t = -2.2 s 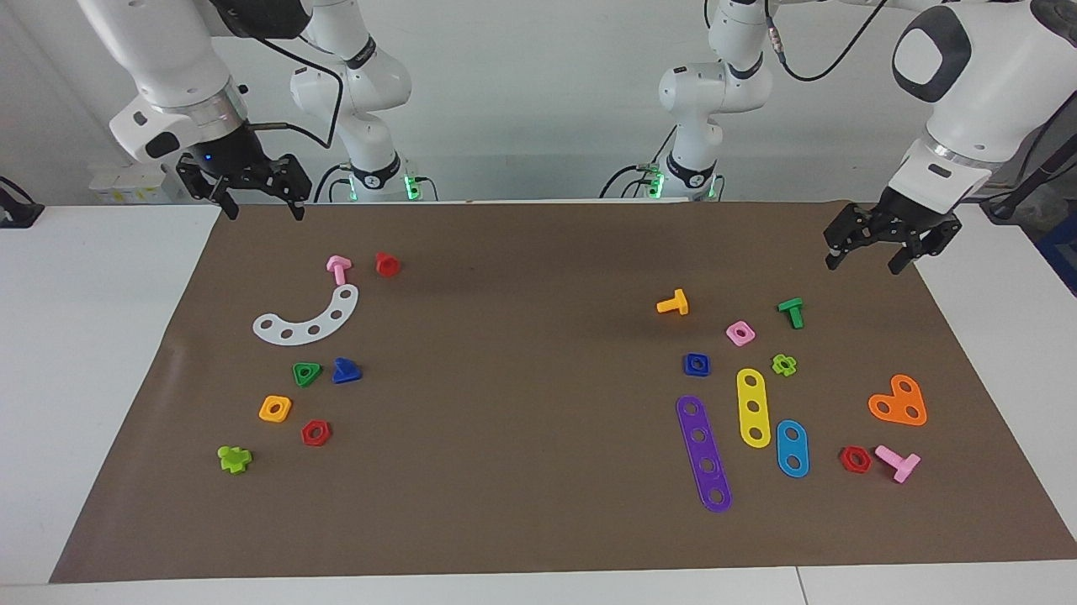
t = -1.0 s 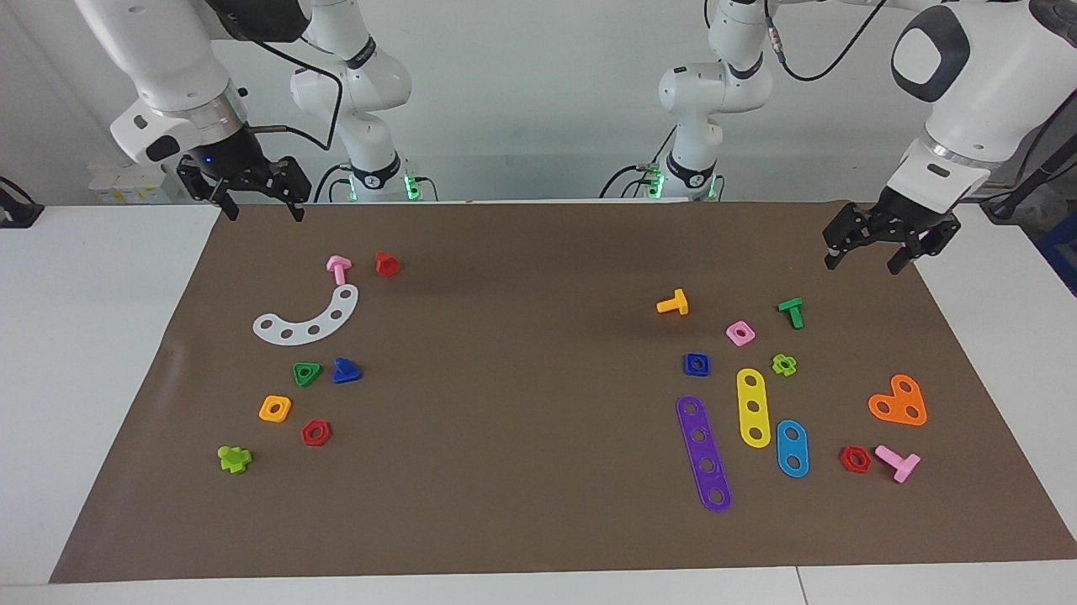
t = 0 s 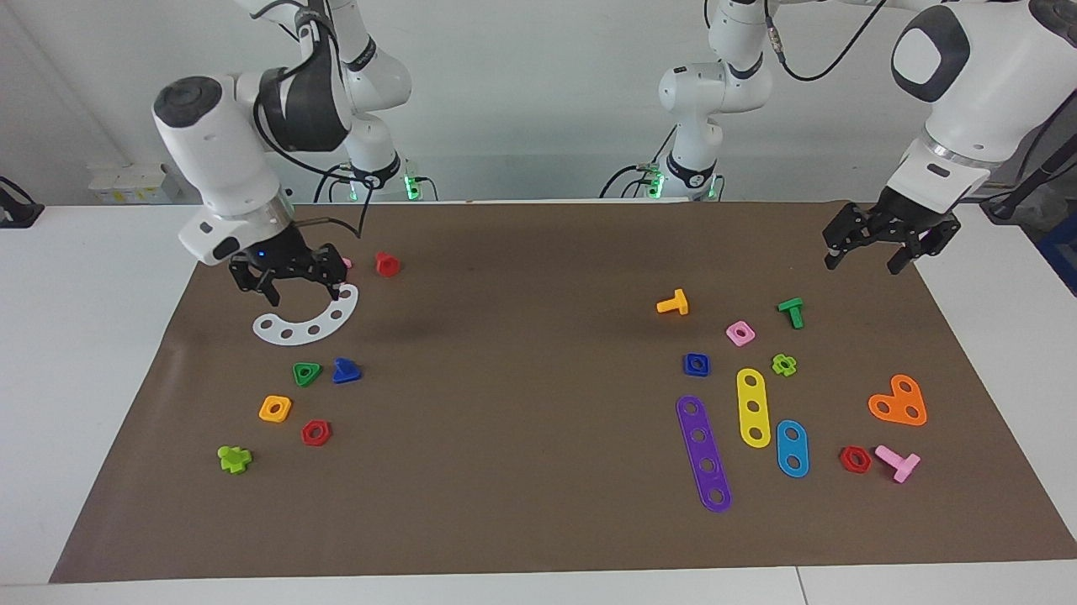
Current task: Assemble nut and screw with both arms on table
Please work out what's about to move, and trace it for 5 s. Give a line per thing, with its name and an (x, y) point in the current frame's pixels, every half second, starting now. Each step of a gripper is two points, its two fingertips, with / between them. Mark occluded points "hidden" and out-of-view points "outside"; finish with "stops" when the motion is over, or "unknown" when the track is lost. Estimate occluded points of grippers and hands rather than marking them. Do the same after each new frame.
blue triangular-head screw: (347, 371) (347, 371) (347, 371) (347, 371) (346, 374) (362, 372) (420, 363) (534, 350) (569, 360) (577, 367) (577, 371)
robot's left gripper: (834, 264)/(893, 268) (834, 264)/(893, 268) (834, 264)/(893, 268) (834, 264)/(893, 268) (834, 264)/(893, 268) (833, 264)/(892, 268) (777, 271)/(834, 276) (704, 321)/(753, 324) (691, 350)/(733, 351) (683, 362)/(722, 363) (677, 362)/(708, 363)
robot's right gripper: (288, 314)/(343, 308) (315, 370)/(365, 358) (328, 375)/(358, 367) (333, 375)/(355, 368) (340, 373)/(350, 371) (351, 375)/(361, 373) (446, 355)/(457, 354) (528, 350)/(538, 348) (566, 357)/(576, 356) (571, 366)/(588, 364) (509, 342)/(562, 339)

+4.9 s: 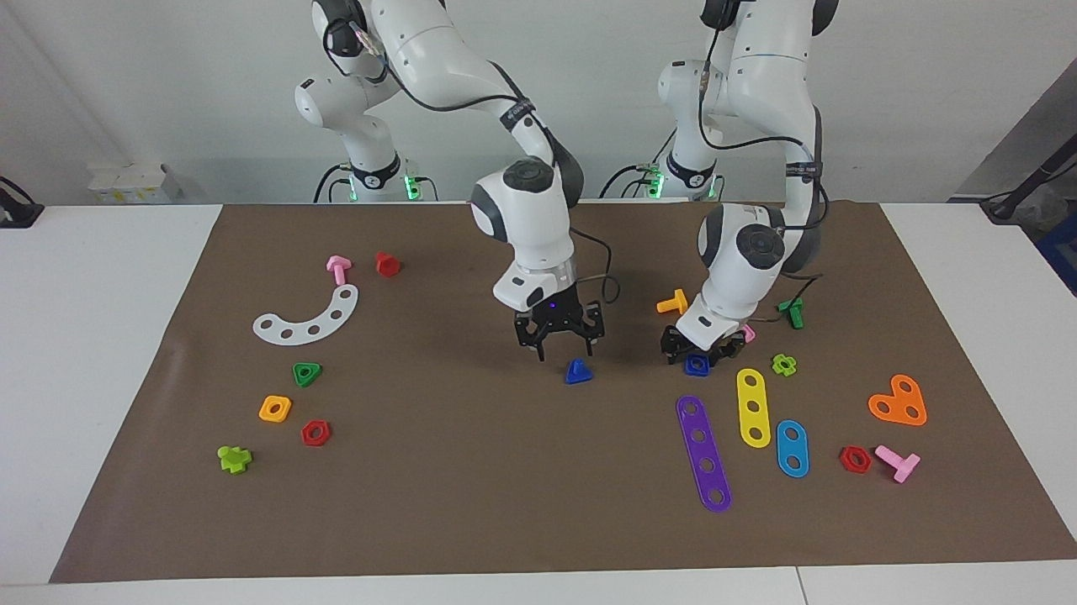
blue square nut: (697, 363) (691, 365) (680, 371) (613, 361) (605, 361) (592, 360) (579, 360) stops
robot's left gripper: (673, 361)/(709, 363) (679, 362)/(701, 363) (672, 368)/(695, 370) (598, 359)/(621, 359) (573, 361)/(596, 361) (571, 360)/(594, 360) (566, 356)/(589, 356) (566, 358)/(588, 357) (566, 358)/(590, 357) (572, 359)/(617, 356) (695, 340)/(745, 338)
robot's right gripper: (539, 357)/(585, 352) (413, 320)/(470, 320) (307, 270)/(363, 273) (269, 263)/(325, 264) (205, 249)/(263, 246) (175, 204)/(241, 201) (181, 214)/(246, 212) (187, 216)/(253, 212) (187, 216)/(252, 212) (184, 214)/(249, 213) (204, 215)/(268, 217)

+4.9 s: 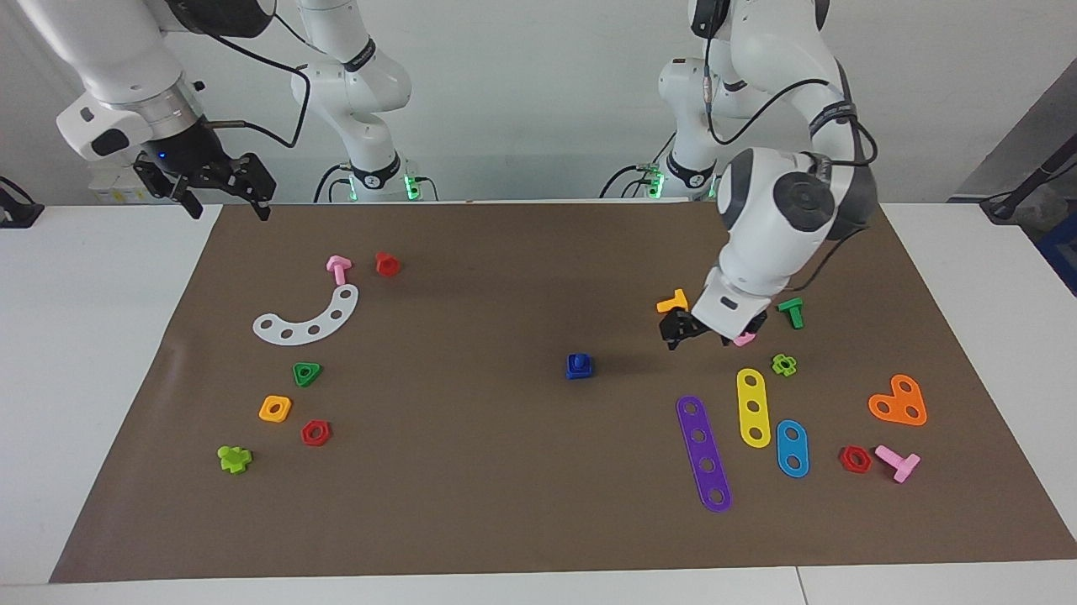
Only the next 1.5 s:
robot's left gripper: (675, 345)/(724, 341) (787, 309)/(837, 311) (813, 237)/(867, 237) (822, 210)/(879, 208)

